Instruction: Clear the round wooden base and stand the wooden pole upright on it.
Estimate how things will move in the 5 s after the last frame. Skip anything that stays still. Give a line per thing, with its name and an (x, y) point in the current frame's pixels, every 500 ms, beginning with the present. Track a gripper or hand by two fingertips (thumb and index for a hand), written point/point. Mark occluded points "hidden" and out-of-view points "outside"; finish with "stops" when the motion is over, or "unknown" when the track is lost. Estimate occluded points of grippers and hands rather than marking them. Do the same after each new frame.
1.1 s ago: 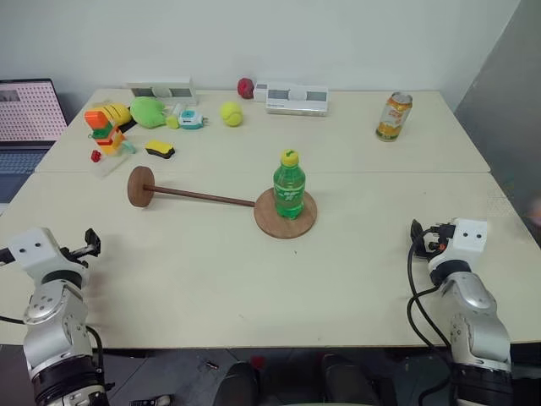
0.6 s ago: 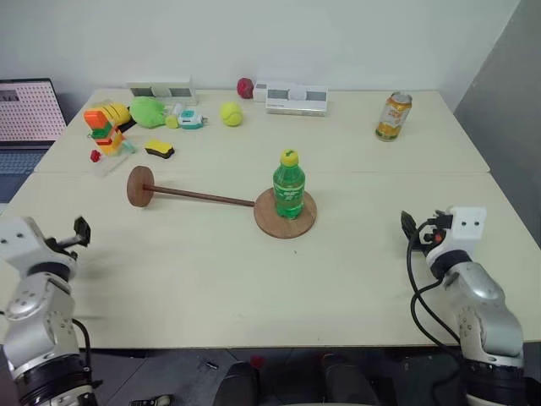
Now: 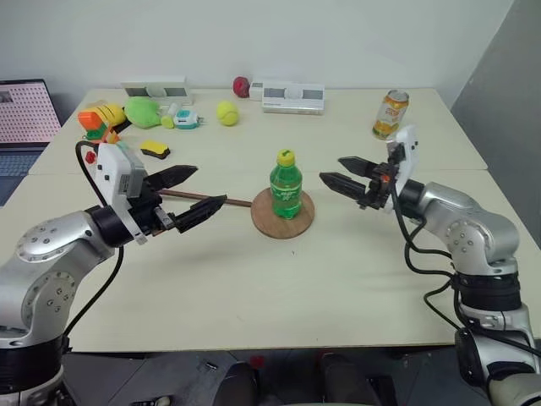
green soda bottle: (286, 186) (286, 186) (283, 186) (279, 186) (293, 182) (372, 171) (391, 170) (393, 171) (405, 173) (414, 175) (414, 175)
wooden pole with disc top: (172, 192) (172, 192) (170, 193) (168, 193) (168, 194) (165, 194) (166, 193) (167, 193) (178, 190) (187, 187) (191, 154)
left gripper: (199, 168)/(227, 197) (213, 177)/(238, 209) (214, 175)/(240, 207) (214, 173)/(242, 204) (232, 166)/(259, 200) (292, 164)/(310, 206) (309, 165)/(325, 209) (295, 168)/(313, 207) (224, 182)/(237, 193) (182, 182)/(190, 176) (190, 147)/(196, 140)
right gripper: (319, 175)/(337, 160) (281, 175)/(298, 158) (274, 170)/(291, 154) (270, 166)/(286, 152) (287, 159)/(301, 147) (371, 148)/(386, 141) (387, 146)/(413, 139) (390, 126)/(427, 117) (344, 168)/(370, 144) (306, 218)/(324, 180) (308, 225)/(327, 188)

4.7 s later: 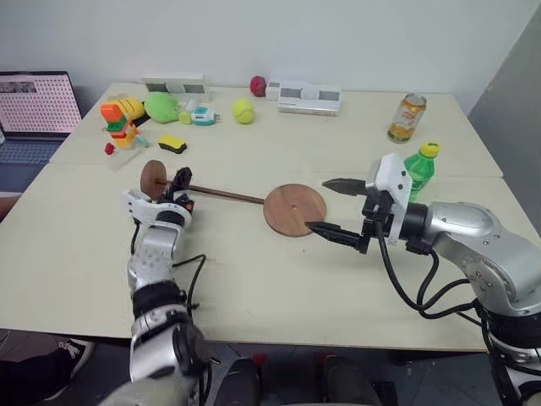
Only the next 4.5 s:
green soda bottle: (414, 175) (414, 175) (414, 175) (403, 172) (403, 172) (403, 172) (402, 172) (401, 173) (403, 173) (399, 172)
wooden pole with disc top: (188, 187) (194, 132) (200, 76) (257, 59) (278, 97) (290, 121) (286, 126) (281, 131) (285, 132) (281, 133)
left gripper: (180, 177)/(187, 169) (197, 127)/(203, 121) (213, 76)/(219, 73) (278, 69)/(284, 69) (295, 108)/(300, 111) (305, 132)/(310, 137) (301, 137)/(306, 142) (295, 148)/(301, 154) (284, 171)/(295, 184) (267, 189)/(282, 208)
right gripper: (304, 223)/(321, 184) (311, 226)/(332, 190) (318, 229)/(342, 197) (318, 233)/(345, 206) (318, 233)/(346, 210) (318, 234)/(347, 211) (319, 236)/(347, 212) (318, 238)/(346, 214) (317, 238)/(345, 214) (315, 239)/(341, 214)
human hand: outside outside outside outside outside (15, 158)/(27, 146) (8, 169)/(17, 156) (0, 184)/(6, 174) outside outside

